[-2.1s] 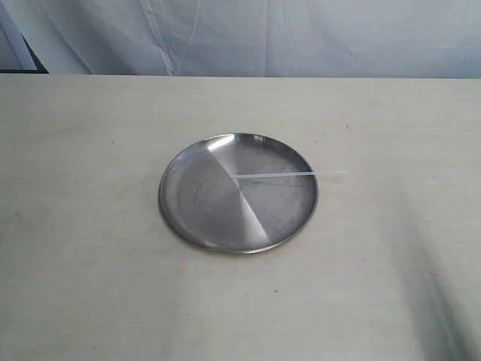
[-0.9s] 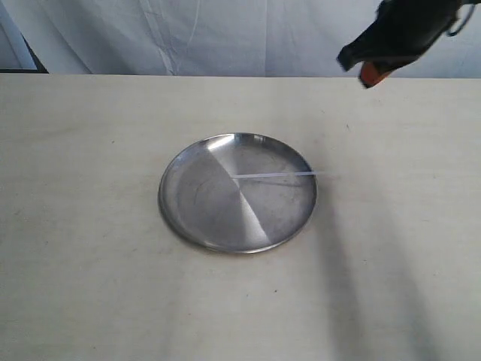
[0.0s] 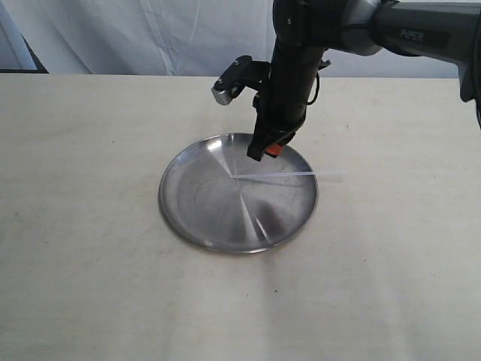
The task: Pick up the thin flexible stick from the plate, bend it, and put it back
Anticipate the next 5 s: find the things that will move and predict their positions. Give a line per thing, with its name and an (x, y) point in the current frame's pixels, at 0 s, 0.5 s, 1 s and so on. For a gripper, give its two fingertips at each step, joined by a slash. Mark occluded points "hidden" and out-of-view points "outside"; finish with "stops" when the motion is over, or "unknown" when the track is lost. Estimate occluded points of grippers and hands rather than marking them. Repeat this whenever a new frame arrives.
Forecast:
robot's left gripper: outside outside outside outside outside outside outside outside (34, 122)/(35, 122) (53, 165)/(54, 165) (56, 168)/(56, 168)
robot's right gripper: (267, 155)/(268, 153) (274, 174)/(290, 149) (287, 199)/(301, 174) (296, 189)/(296, 189) (282, 161)/(282, 161) (272, 173)/(272, 173) (224, 239)/(224, 239) (157, 204)/(157, 204) (258, 173)/(258, 173) (297, 173)/(316, 147) (285, 178)/(304, 152)

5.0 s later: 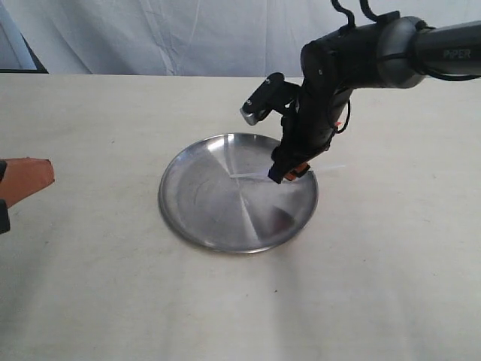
thin translucent stick: (289, 171) (287, 168) (288, 167) (288, 167) (289, 166) (290, 164) (291, 163) (294, 161) (277, 152) (250, 150) (167, 177)
round steel plate: (238, 193) (238, 193) (238, 193) (238, 193) (240, 196) (245, 206) (246, 210) (243, 206) stops
robot's left gripper: (56, 168)/(56, 168) (56, 168)/(56, 168) (53, 165)/(54, 165) (51, 168)/(51, 168) (51, 168)/(51, 168) (50, 167)/(51, 168) (48, 166)/(48, 166) (47, 166)/(47, 166) (46, 165)/(46, 165) (31, 140)/(48, 137) (100, 174)/(121, 156)
robot's right gripper: (285, 178)/(304, 152) (289, 196)/(298, 180) (295, 173)/(310, 147) (316, 161)/(331, 139) (302, 180)/(317, 160) (302, 183)/(312, 170) (305, 175)/(307, 173) (310, 170)/(311, 168) (305, 157)/(307, 155) (256, 168)/(259, 167) (161, 198)/(163, 197)

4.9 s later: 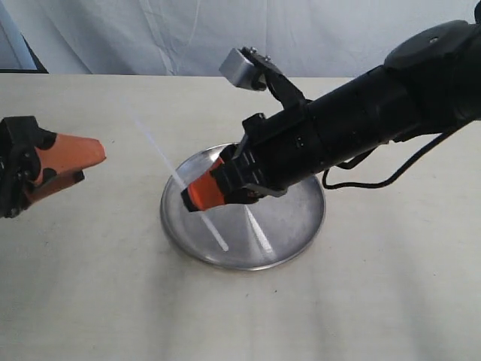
thin translucent stick: (176, 176) (129, 180) (123, 189) (119, 194) (118, 182) (127, 177) (135, 170) (142, 162) (152, 164) (174, 164) (188, 152)
robot's left gripper: (88, 169)/(110, 151) (108, 139)/(123, 117) (113, 120)/(114, 118) (119, 122)/(120, 121) (123, 118)/(124, 116) (139, 99)/(140, 98) (160, 107)/(162, 107) (181, 83)/(183, 83) (164, 91)/(166, 91) (181, 101)/(183, 101) (209, 106)/(210, 105)
robot's right gripper: (180, 200)/(182, 199) (140, 215)/(143, 213) (131, 225)/(133, 224) (143, 262)/(170, 242) (125, 267)/(158, 243) (123, 290)/(124, 289) (133, 300)/(134, 298) (166, 243)/(167, 242) (142, 282)/(144, 280) (187, 258)/(188, 257) (210, 224)/(211, 223)

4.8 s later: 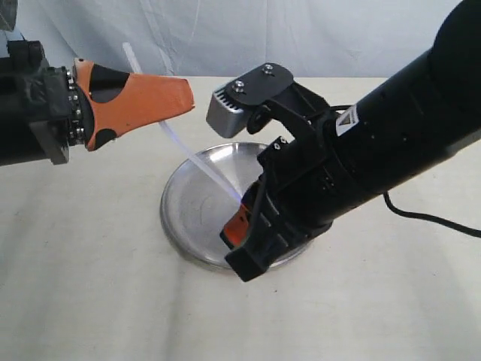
thin translucent stick: (188, 153) (188, 150) (183, 156) (184, 164) (192, 151) (183, 147) (192, 156) (204, 144) (216, 160) (228, 175) (242, 190)
robot's left gripper: (201, 95)/(202, 94) (207, 123)/(208, 124) (188, 94)/(189, 94) (183, 115)/(185, 116) (196, 112)/(197, 112) (180, 75)/(181, 75) (179, 122)/(180, 123) (189, 96)/(190, 96) (182, 92)/(184, 93) (156, 73)/(181, 82) (89, 19)/(117, 25)
robot's right gripper: (222, 241)/(223, 240) (203, 193)/(204, 192) (201, 277)/(202, 276) (168, 215)/(169, 213) (242, 204)/(244, 203) (183, 255)/(184, 254) (241, 195)/(243, 193) (270, 200)/(271, 198) (255, 215)/(256, 214) (280, 233)/(281, 232) (277, 230)/(277, 229)

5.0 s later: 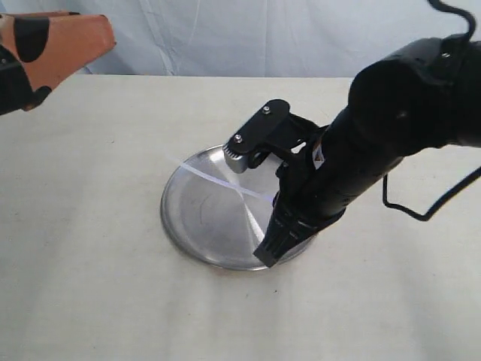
robot's left gripper: (89, 19)/(117, 25) outside outside (8, 49)/(9, 50) (45, 125)/(45, 126) (50, 132)/(51, 132) (50, 132)/(51, 132) (50, 132)/(51, 132) (50, 132)/(51, 132) (50, 132)/(51, 132) (27, 127)/(27, 127)
robot's right gripper: (277, 230)/(277, 229) (267, 206)/(271, 201) (290, 182)/(299, 174) (357, 25)/(358, 25) (457, 75)/(457, 74) (456, 130)/(456, 130) (456, 131)/(456, 131) (460, 95)/(461, 95) outside outside outside

